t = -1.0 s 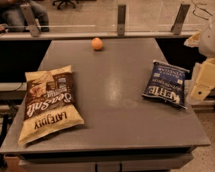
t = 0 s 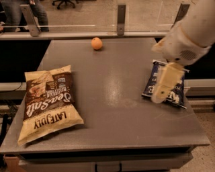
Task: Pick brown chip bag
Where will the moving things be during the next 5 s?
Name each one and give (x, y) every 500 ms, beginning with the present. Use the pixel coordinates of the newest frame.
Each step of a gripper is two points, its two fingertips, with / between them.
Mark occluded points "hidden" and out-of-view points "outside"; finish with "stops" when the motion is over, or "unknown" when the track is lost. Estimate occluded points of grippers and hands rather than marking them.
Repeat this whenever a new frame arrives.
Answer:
brown chip bag: (50, 103) (50, 103) (50, 103) (50, 103) (50, 103) (46, 101) (42, 98) (41, 92) (49, 81) (66, 62) (82, 47)
robot gripper: (156, 101)/(156, 91) (121, 100)/(121, 90) (95, 100)/(95, 90) (81, 109)/(81, 98) (70, 121)/(69, 110) (68, 114)/(68, 106) (66, 107)/(66, 102) (66, 98)/(66, 95) (70, 82)/(70, 79) (81, 55)/(81, 52) (87, 29)/(87, 27)

